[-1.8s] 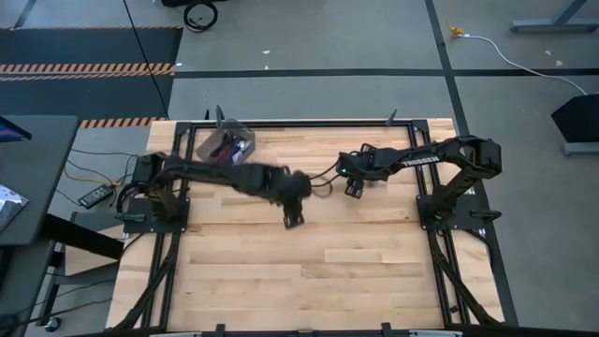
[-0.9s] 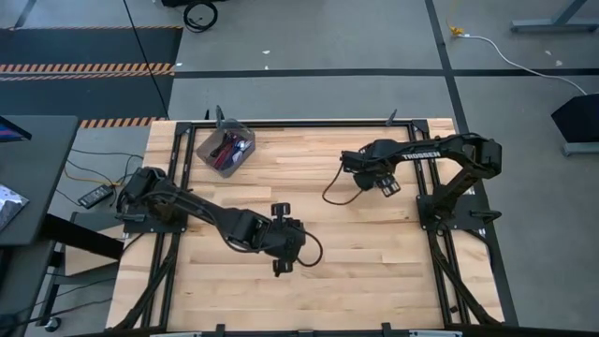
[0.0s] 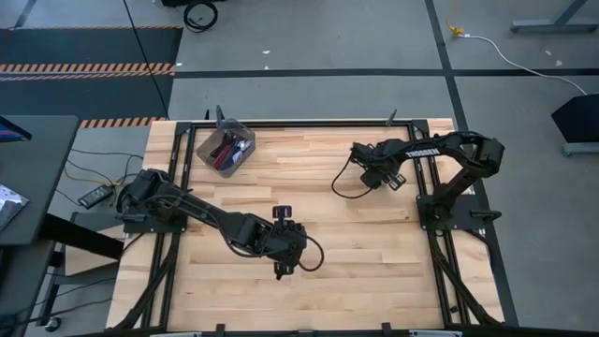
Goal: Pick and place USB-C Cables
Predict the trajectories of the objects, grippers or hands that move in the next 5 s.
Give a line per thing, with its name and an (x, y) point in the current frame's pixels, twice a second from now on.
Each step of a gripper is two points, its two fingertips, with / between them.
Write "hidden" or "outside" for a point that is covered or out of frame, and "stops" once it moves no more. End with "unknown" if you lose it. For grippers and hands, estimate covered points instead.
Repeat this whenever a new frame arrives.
teal USB-C cable: hidden (370, 174) hidden (322, 198) (332, 218) (338, 228) (342, 236) (337, 234) (332, 224) (317, 192) (240, 143)
robot's left gripper: (299, 231)/(300, 243) (299, 231)/(299, 243) (294, 221)/(295, 232) (287, 205)/(289, 215) (315, 209)/(319, 221) (338, 224)/(340, 237) (338, 218)/(341, 236) (339, 228)/(340, 234) (336, 225)/(337, 228) (305, 192)/(306, 194) (276, 162)/(277, 164)
robot's right gripper: (384, 174)/(376, 166) (375, 175)/(374, 174) (343, 174)/(343, 173) (323, 200)/(323, 199) (337, 226)/(336, 225) (343, 238)/(342, 236) (342, 238)/(341, 236) (336, 235)/(335, 233) (334, 230)/(332, 224) (339, 221)/(337, 214) (344, 216)/(342, 209)

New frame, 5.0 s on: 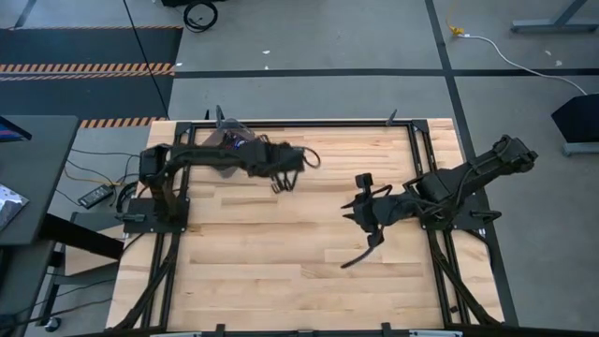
teal USB-C cable: (240, 143) (230, 151) (220, 149) (217, 153) (222, 153) (221, 153) (220, 154) (220, 154) (220, 154) (221, 154) (225, 156)
robot's left gripper: (276, 162)/(277, 164) (240, 144)/(242, 146) (230, 142)/(232, 143) (224, 148)/(225, 150) (226, 147)/(231, 154) (242, 136)/(247, 143) (266, 138)/(269, 146) (245, 149)/(249, 153) (244, 151)/(251, 157) (245, 147)/(252, 153) (248, 160)/(252, 164)
robot's right gripper: (344, 216)/(342, 209) (342, 196)/(341, 190) (344, 196)/(344, 190) (344, 196)/(344, 190) (344, 196)/(344, 190) (344, 194)/(344, 188) (347, 190)/(347, 184) stops

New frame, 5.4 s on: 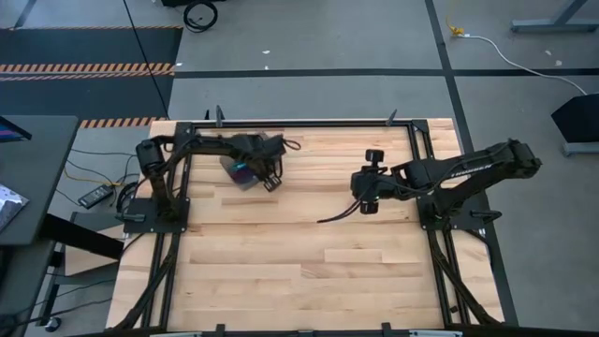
teal USB-C cable: (243, 165) hidden hidden hidden hidden hidden hidden hidden hidden hidden (312, 198)
gray plastic container with cables: (249, 161) (278, 184) (293, 195) (306, 201) (311, 204) stops
robot's left gripper: (267, 175)/(267, 176) (295, 200)/(295, 200) (303, 218)/(303, 218) (319, 225)/(319, 225) (317, 226)/(317, 226) (316, 225)/(316, 227) (316, 223)/(316, 229) (318, 217)/(318, 222) (317, 217)/(317, 223) (321, 210)/(321, 216) (321, 201)/(321, 201)
robot's right gripper: (353, 181)/(353, 175) (371, 171)/(373, 165) (368, 169)/(371, 163) (364, 172)/(366, 167) (365, 176)/(366, 171) (364, 178)/(366, 172) (364, 178)/(366, 172) (365, 180)/(367, 174) (365, 180)/(367, 174) (365, 186)/(366, 181) (369, 186)/(369, 186)

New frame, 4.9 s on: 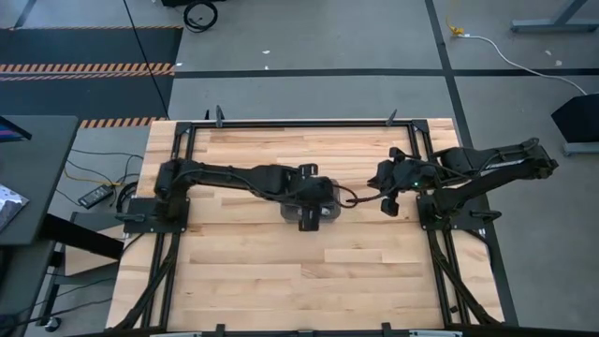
robot's left gripper: (321, 201)/(321, 201) (302, 192)/(302, 192) (264, 193)/(264, 193) (254, 201)/(254, 202) (245, 203)/(245, 204) stops
robot's right gripper: (368, 186)/(368, 182) (373, 190)/(373, 190) (384, 186)/(384, 185) (382, 191)/(382, 191) (386, 197)/(386, 196) (379, 204)/(379, 204) (374, 203)/(374, 203) stops

